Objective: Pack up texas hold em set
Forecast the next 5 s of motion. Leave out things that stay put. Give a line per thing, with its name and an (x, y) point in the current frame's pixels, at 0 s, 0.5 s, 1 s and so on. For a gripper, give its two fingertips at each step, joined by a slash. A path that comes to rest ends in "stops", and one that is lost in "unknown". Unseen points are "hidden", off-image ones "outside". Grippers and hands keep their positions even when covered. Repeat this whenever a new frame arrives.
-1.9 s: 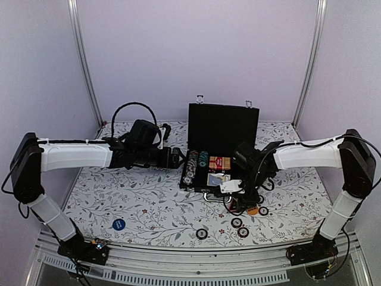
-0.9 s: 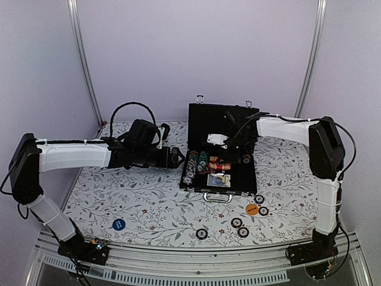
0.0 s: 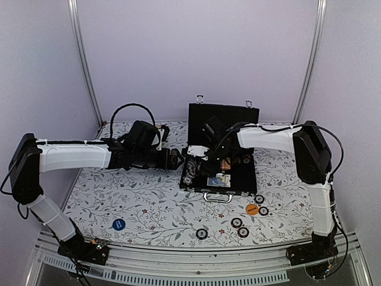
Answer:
black and red triangular marker: (202, 170) (202, 170) (206, 168) (212, 165) (217, 161) stops
robot's left gripper: (165, 160)/(184, 161) (164, 160)/(183, 161) (165, 161)/(184, 162) (165, 162)/(184, 163) (166, 164)/(185, 165) (172, 165)/(187, 166) (192, 170)/(205, 175) (186, 168)/(198, 176) (177, 166)/(191, 174) (178, 172)/(189, 180) (178, 175)/(190, 183)
robot's right gripper: (200, 176)/(203, 163) (204, 173)/(207, 162) (217, 166)/(220, 157) (218, 166)/(222, 156) (224, 163)/(228, 153) (227, 162)/(231, 151) (237, 169)/(242, 158) (237, 170)/(242, 160) (237, 171)/(242, 161) stops

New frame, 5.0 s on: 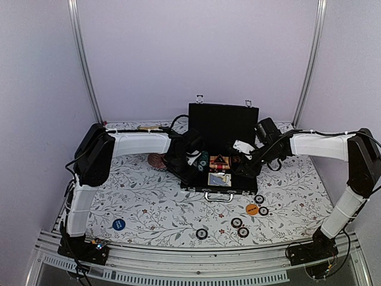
robot's left gripper: (178, 175)/(190, 183) (178, 172)/(189, 181) (177, 175)/(188, 183) (178, 170)/(189, 178) (176, 166)/(188, 175) (177, 174)/(185, 177) (183, 179)/(188, 180) (187, 178)/(192, 179) (178, 175)/(187, 183) (180, 173)/(187, 182) (181, 165)/(188, 175)
robot's right gripper: (237, 173)/(241, 163) (237, 176)/(241, 166) (237, 179)/(241, 169) (237, 180)/(241, 170) (237, 181)/(241, 171) (237, 183)/(241, 173) (237, 184)/(241, 174) stops

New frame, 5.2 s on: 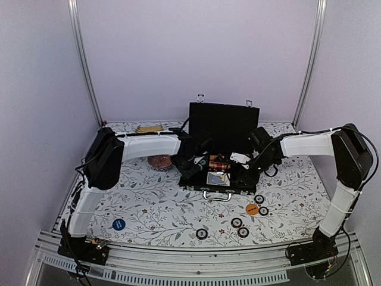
robot's left gripper: (180, 166)/(188, 175) (177, 165)/(188, 170) (178, 176)/(186, 179) (176, 174)/(184, 178) (179, 171)/(184, 176) (179, 170)/(184, 176) (180, 167)/(186, 174) (180, 160)/(186, 167) (178, 155)/(186, 163) (173, 158)/(185, 166) (179, 176)/(190, 183)
robot's right gripper: (236, 186)/(240, 177) (236, 186)/(240, 177) (236, 186)/(240, 177) (236, 186)/(239, 177) (235, 186)/(238, 177) (235, 186)/(238, 177) (235, 186)/(238, 177) (235, 186)/(238, 177) (235, 186)/(239, 177) (244, 191)/(245, 181) (242, 219)/(241, 209)

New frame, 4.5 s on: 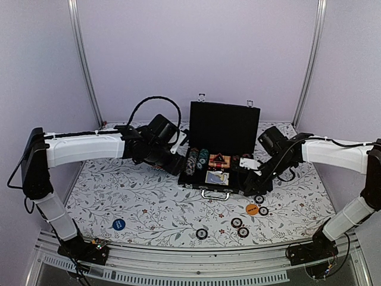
robot's left gripper: (174, 161)/(186, 168) (179, 176)/(190, 183) (178, 173)/(189, 181) (177, 172)/(189, 180) stops
robot's right gripper: (244, 195)/(245, 186) (242, 220)/(240, 209) (236, 227)/(234, 215) (237, 227)/(235, 215) (236, 227)/(234, 216) (236, 220)/(235, 211) (237, 173)/(239, 165) (236, 168)/(238, 160) (235, 163)/(236, 155) (235, 165)/(237, 154) (234, 162)/(236, 150)

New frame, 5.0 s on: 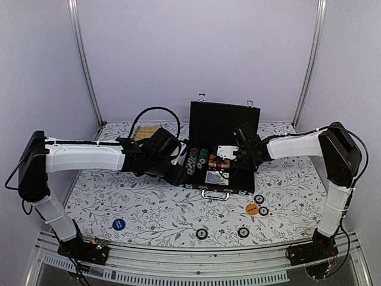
dark red poker chip: (243, 232) (243, 232) (243, 232) (243, 232) (243, 232) (243, 232) (239, 182) hidden hidden hidden hidden
robot's right gripper: (234, 162)/(236, 150) (235, 157)/(238, 145) (247, 215)/(243, 201) (249, 238)/(242, 224) (247, 238)/(240, 225) (244, 236)/(240, 227) (237, 184)/(237, 175) (237, 169)/(239, 161) (236, 167)/(238, 159) (236, 167)/(239, 155) (236, 166)/(238, 152)

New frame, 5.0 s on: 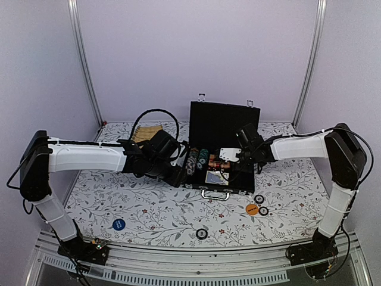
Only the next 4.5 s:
dark red poker chip: (263, 211) (263, 211) (263, 211) (263, 211) (263, 211) (263, 211) (249, 184) hidden (236, 167) (236, 166)
robot's right gripper: (236, 167)/(238, 153) (243, 159)/(246, 148) (264, 201)/(263, 190) (265, 216)/(264, 204) (264, 217)/(263, 206) (264, 216)/(263, 208) (250, 183)/(250, 175) (236, 165)/(238, 158) (236, 165)/(237, 156) (237, 166)/(239, 154)

